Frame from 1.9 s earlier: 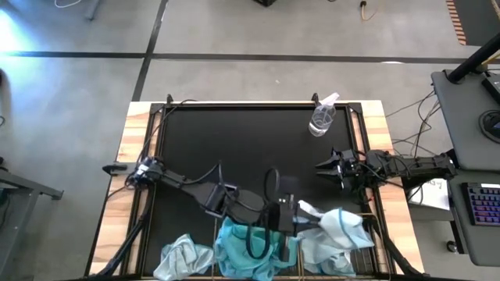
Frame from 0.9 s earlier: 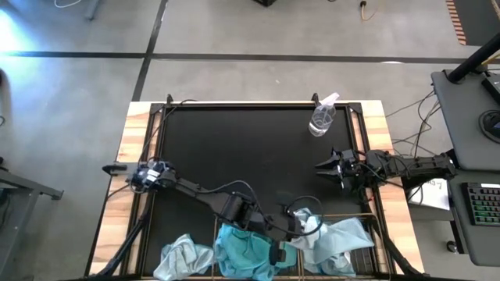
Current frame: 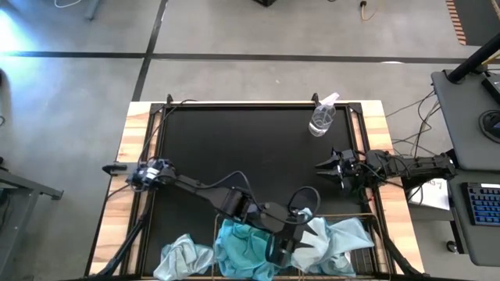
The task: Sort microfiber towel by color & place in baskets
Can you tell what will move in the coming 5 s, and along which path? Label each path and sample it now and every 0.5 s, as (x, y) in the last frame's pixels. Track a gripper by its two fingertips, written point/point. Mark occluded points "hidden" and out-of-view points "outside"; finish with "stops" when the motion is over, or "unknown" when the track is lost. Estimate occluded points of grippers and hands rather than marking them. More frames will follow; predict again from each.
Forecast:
left gripper: (318, 235)/(314, 247) (293, 228)/(287, 242) (292, 228)/(286, 242) (297, 227)/(292, 242) (297, 228)/(291, 242) (290, 227)/(284, 242) (283, 225)/(276, 241) (276, 223)/(268, 240) (255, 229)/(245, 245) (225, 240)/(212, 254) (200, 249)/(185, 262)

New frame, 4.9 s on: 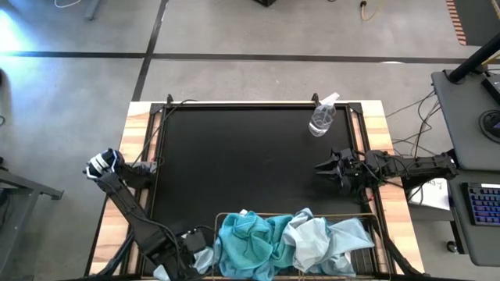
light blue microfiber towel: (183, 258) (183, 258) (184, 259) (185, 260) (190, 261) (207, 258) (234, 249) (264, 238) (293, 234) (310, 245) (314, 250)
left gripper: (202, 248)/(186, 261) (196, 254)/(181, 265) (194, 256)/(183, 264) (191, 257)/(185, 262) (195, 257)/(192, 261) (215, 253)/(213, 257) (246, 246)/(245, 250) (282, 226)/(282, 230) (307, 223)/(307, 226) (319, 234)/(316, 237) (319, 239)/(316, 242)
right gripper: (315, 167)/(316, 173) (315, 167)/(316, 173) (315, 167)/(316, 173) (315, 167)/(316, 173) (315, 167)/(316, 173) (314, 167)/(315, 173) (314, 166)/(315, 173) (314, 166)/(315, 173) (314, 165)/(315, 171) (314, 162)/(315, 169) (324, 165)/(328, 176)

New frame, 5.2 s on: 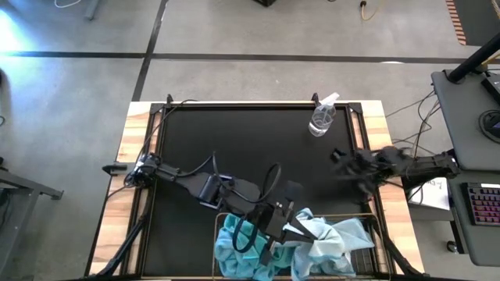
light blue microfiber towel: (314, 249) (313, 248) (313, 248) (312, 248) (305, 245) (300, 241) (298, 234) (294, 226) (285, 223) stops
left gripper: (318, 239)/(315, 242) (317, 239)/(314, 242) (317, 239)/(313, 242) (316, 239)/(313, 242) (309, 237)/(305, 239) (302, 231)/(299, 234) (299, 218)/(296, 222) (294, 203)/(293, 207) (288, 197)/(287, 202) stops
right gripper: (331, 168)/(336, 180) (344, 182)/(351, 193) (340, 182)/(348, 193) (332, 178)/(340, 190) (312, 182)/(318, 191) (301, 180)/(304, 188) (303, 183)/(306, 193) (303, 195)/(309, 208) (301, 206)/(306, 219) stops

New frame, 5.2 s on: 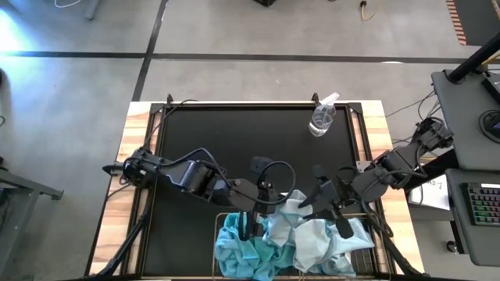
light blue microfiber towel: (287, 220) (287, 221) (286, 222) (286, 223) (285, 223) (285, 223) (285, 223) (283, 224) (281, 226) (279, 229) (278, 229)
left gripper: (287, 197)/(286, 202) (287, 201)/(285, 206) (287, 207)/(285, 211) (286, 211)/(284, 215) (286, 214)/(283, 218) (285, 217)/(283, 221) (285, 218)/(283, 222) (285, 218)/(283, 222) (285, 218)/(283, 222) (285, 218)/(283, 222) (279, 208)/(274, 222)
right gripper: (298, 207)/(302, 218) (299, 207)/(303, 219) (301, 211)/(306, 222) (300, 211)/(306, 222) (298, 207)/(303, 219) (296, 204)/(300, 215) (293, 205)/(296, 218) (288, 210)/(293, 222) (286, 214)/(291, 224) (284, 219)/(287, 224) (284, 219)/(287, 224)

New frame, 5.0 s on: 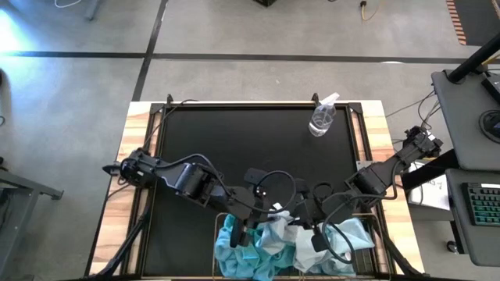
light blue microfiber towel: (278, 229) (283, 223) (305, 211) (324, 231) (331, 242) (335, 241) (341, 242) (345, 242) stops
left gripper: (279, 208)/(274, 222) (242, 196)/(231, 212) (225, 180)/(217, 198) (217, 170)/(210, 190) (216, 166)/(209, 186) (216, 165)/(209, 186) (216, 166)/(209, 187) (216, 167)/(209, 187) (216, 167)/(209, 187) (219, 168)/(212, 189) (227, 172)/(220, 192)
right gripper: (284, 219)/(287, 224) (295, 207)/(297, 212) (319, 191)/(322, 195) (345, 239)/(347, 244) (354, 261)/(356, 267) (355, 253)/(356, 258) (362, 246)/(362, 251) (363, 250)/(363, 255) (357, 246)/(356, 257) (349, 237)/(345, 252) (332, 223)/(323, 237)

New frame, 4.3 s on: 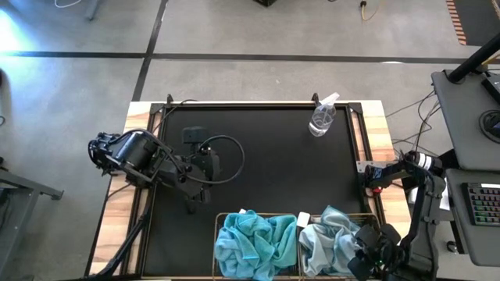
left gripper: (216, 167)/(209, 187) (224, 171)/(217, 191) (231, 174)/(224, 194) (232, 170)/(225, 189) (221, 158)/(215, 178) (210, 158)/(206, 175) (203, 163)/(201, 176) (200, 169)/(197, 182) stops
right gripper: (355, 243)/(353, 258) (339, 229)/(332, 243) (322, 215)/(310, 229) (311, 198)/(298, 213) (311, 177)/(304, 195) (310, 168)/(308, 187) (299, 168)/(301, 184) (293, 162)/(294, 174) (294, 158)/(294, 169) (297, 154)/(297, 164) (302, 150)/(301, 160)

